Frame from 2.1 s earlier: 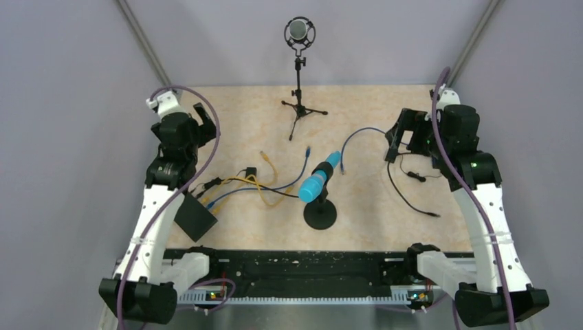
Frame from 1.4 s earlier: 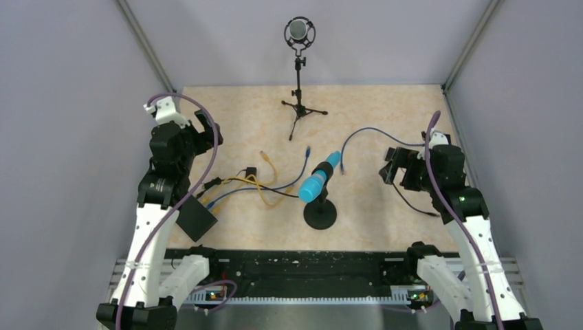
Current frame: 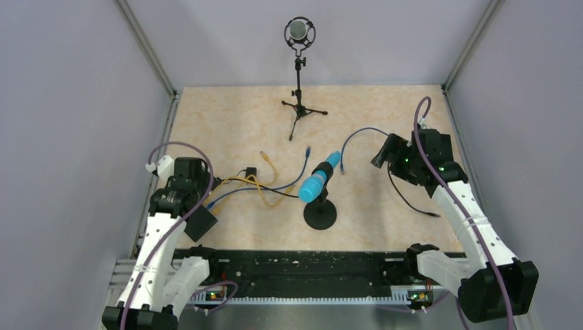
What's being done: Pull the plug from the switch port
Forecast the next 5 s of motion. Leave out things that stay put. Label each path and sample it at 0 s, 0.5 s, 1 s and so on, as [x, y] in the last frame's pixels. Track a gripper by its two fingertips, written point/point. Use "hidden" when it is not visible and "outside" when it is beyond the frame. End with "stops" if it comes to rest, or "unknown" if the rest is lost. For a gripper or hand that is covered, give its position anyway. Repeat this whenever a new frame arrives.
black network switch with yellow, blue and black cables: [195, 217] [195, 217] [195, 217] [195, 217] [195, 217] [197, 211] [202, 183] stops
yellow ethernet cable: [254, 185] [254, 185] [254, 185] [254, 185] [254, 185] [256, 184] [268, 178] stops
blue ethernet cable: [266, 185] [266, 185] [266, 185] [266, 185] [266, 185] [268, 184] [279, 175] stops
black ethernet cable: [260, 186] [260, 186] [260, 186] [260, 186] [260, 186] [262, 185] [275, 181] stops
black power adapter with thin cord: [237, 177] [237, 177] [237, 177] [237, 177] [237, 177] [239, 175] [252, 165] stops
robot's left gripper: [190, 204]/[210, 183] [180, 220]/[196, 195] [178, 226]/[190, 201] [171, 232]/[180, 206] [171, 229]/[181, 205] [174, 213]/[186, 190] [185, 177]/[199, 158] [163, 156]/[181, 137] [200, 141]/[219, 133] [210, 149]/[228, 144] [213, 153]/[231, 149]
robot's right gripper: [373, 161]/[397, 172] [370, 163]/[393, 174] [368, 163]/[392, 173] [367, 167]/[390, 177] [364, 168]/[387, 177] [363, 168]/[386, 177] [365, 171]/[388, 181] [402, 150]/[423, 166] [436, 143]/[450, 166] [442, 131]/[459, 150] [439, 132]/[461, 145]

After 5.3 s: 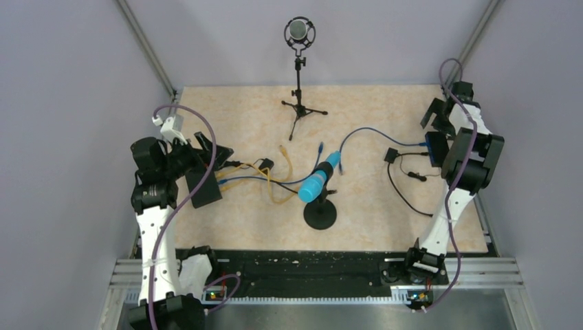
black network switch with blue ports: [438, 149] [426, 148] [415, 148] [412, 148] [412, 148] [412, 148] [416, 147] [417, 147] [416, 149] [414, 150] hidden
blue ethernet cable: [373, 140] [364, 145] [354, 151] [351, 153] [351, 153] [351, 153] [356, 153] [362, 159] [371, 176] [376, 190] [372, 196]
black ethernet cable: [405, 183] [406, 188] [407, 194] [407, 196] [407, 196] [408, 196] [413, 196] [417, 196] [420, 195] [422, 196] [425, 202]
black power adapter with thin cord: [401, 161] [395, 164] [390, 168] hidden hidden hidden hidden [386, 168] hidden hidden [394, 171]
robot's right gripper: [423, 129]/[446, 139] [391, 136]/[415, 136] [392, 99]/[414, 107] [341, 143]/[358, 157] [325, 138]/[337, 152] [337, 143]/[338, 144] [352, 136]/[353, 136] [366, 139]/[367, 140] [372, 146]/[373, 146] [364, 188]/[365, 189] [357, 170]/[377, 171]

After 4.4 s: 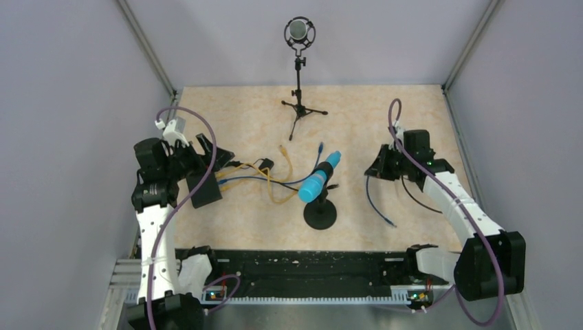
black network switch with blue ports: [414, 150] hidden hidden hidden hidden hidden hidden hidden hidden [403, 152] [403, 155]
blue microphone on round-base stand: [320, 190] [320, 190] [320, 190] [320, 190] [320, 190] [320, 190] [320, 190] [320, 190] [320, 190] [321, 186] [325, 178]
blue ethernet cable: [377, 188] [373, 194] [371, 198] stops
black ethernet cable: [422, 195] [424, 200] [426, 203] [427, 203] [428, 203] [429, 202] [431, 202] stops
robot's left gripper: [215, 158]/[233, 153] [216, 157]/[234, 152] [218, 156]/[236, 152] [253, 121]/[272, 132] [262, 137]/[282, 145] [238, 159]/[264, 158] [223, 165]/[249, 157] [222, 166]/[248, 158] [263, 210]/[280, 208] [287, 226]/[305, 224] [305, 220]/[318, 217]
robot's right gripper: [366, 173]/[367, 173] [356, 186]/[375, 188] [395, 148]/[422, 158] [427, 143]/[446, 160] [407, 138]/[424, 151] [386, 123]/[407, 131] [339, 213]/[350, 214] [312, 227]/[325, 225] [327, 223]/[337, 224] stops

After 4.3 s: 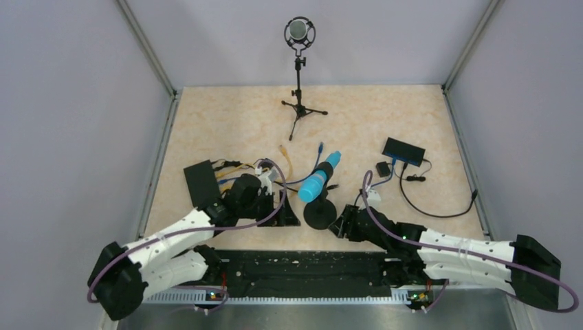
black network switch with blue ports: [404, 151] [403, 154] [403, 157] [402, 159] [402, 162] [401, 165] [401, 167] [400, 170] stops
blue microphone on round-base stand: [320, 190] [323, 181] [327, 173] [330, 164] [334, 156] [338, 148] [341, 139] [345, 131] [348, 123] stops
blue ethernet cable: [368, 195] [367, 197] [367, 198] [366, 200] [365, 202] [365, 203] [364, 205] [363, 206] [362, 208] stops
black ethernet cable: [434, 201] [435, 203] [436, 204] [437, 206] [438, 207] [439, 208] [440, 210] stops
black power adapter with thin cord: [394, 171] [394, 174] [394, 177] [395, 179] [395, 182] [395, 185] [396, 187] [396, 190] stops
robot's left gripper: [282, 223]/[300, 222] [300, 223]/[315, 219] [314, 215]/[326, 211] [330, 195]/[341, 190] [329, 171]/[341, 166] [329, 155]/[341, 150] [322, 155]/[335, 151] [305, 171]/[320, 169] [295, 174]/[311, 173] [292, 177]/[308, 177] [290, 180]/[307, 179]
robot's right gripper: [330, 226]/[341, 227] [330, 221]/[341, 224] [329, 215]/[341, 219] [341, 194]/[354, 201] [340, 171]/[351, 179] [337, 155]/[348, 163] [341, 155]/[354, 163] [351, 182]/[362, 187] [349, 204]/[365, 212] [341, 213]/[360, 217] [329, 223]/[351, 228]

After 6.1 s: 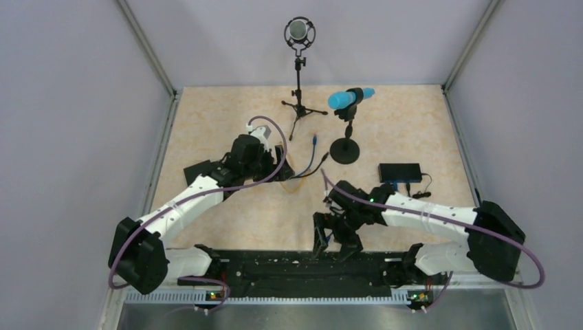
blue microphone on round-base stand: [348, 123] [348, 123] [348, 123] [348, 123] [352, 117] [358, 108] [364, 99] [370, 89] stops
blue ethernet cable: [369, 220] [369, 220] [372, 221] [374, 222] [374, 223] [374, 223] [374, 224] [374, 224] [374, 224] [373, 226] [374, 232]
robot's left gripper: [275, 174]/[294, 173] [273, 175]/[292, 173] [267, 177]/[286, 176] [266, 177]/[286, 175] [252, 174]/[273, 170] [252, 176]/[274, 172] [252, 176]/[274, 172] [252, 176]/[273, 173] [253, 176]/[275, 173] [259, 177]/[280, 175] [267, 178]/[288, 179]
robot's right gripper: [313, 256]/[338, 259] [314, 271]/[337, 265] [326, 268]/[350, 267] [311, 273]/[330, 271] [306, 188]/[323, 190] [330, 169]/[340, 176] [332, 145]/[339, 154] [339, 124]/[346, 133] [342, 126]/[356, 138] [409, 143]/[426, 163] [402, 155]/[419, 172]

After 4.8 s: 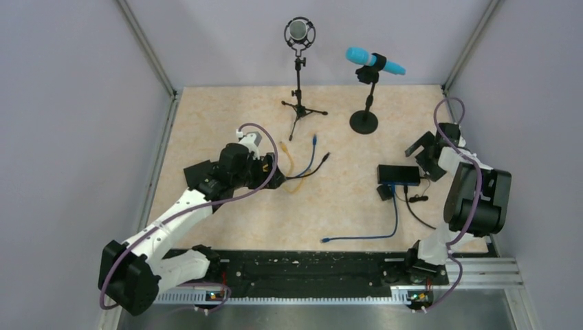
black network switch with blue ports: [399, 175] [380, 180] [366, 190] [366, 191] [366, 191] [365, 188] [364, 185] [362, 182] [360, 178] [356, 175] [347, 182]
blue ethernet cable: [373, 228] [376, 238] [378, 248] [378, 248] [378, 248] [377, 246] [376, 244] [375, 243] [372, 240] [369, 238] [365, 240]
black ethernet cable: [441, 214] [434, 217] [428, 218] [428, 218] [428, 218] [426, 216] [424, 215] [421, 215] [417, 212] [413, 209] [406, 211]
black power adapter with thin cord: [394, 193] [385, 200] [377, 208] [377, 208] [377, 208] [377, 207] [376, 206] [373, 205] [375, 200] [383, 189] [383, 188]
robot's left gripper: [265, 178]/[285, 178] [278, 174]/[297, 175] [314, 161]/[333, 171] [343, 180]/[357, 197] [349, 186]/[361, 203] [352, 189]/[363, 206] [350, 179]/[361, 195] [352, 174]/[363, 190] [346, 171]/[356, 187] [344, 170]/[354, 186] [333, 178]/[343, 193]
robot's right gripper: [407, 156]/[425, 174] [379, 155]/[396, 170] [379, 152]/[395, 171] [409, 165]/[421, 189] [403, 177]/[414, 202] [401, 179]/[412, 203] [396, 182]/[407, 203] [386, 191]/[394, 201] [392, 191]/[392, 192] [407, 163]/[407, 163] [395, 166]/[403, 170]

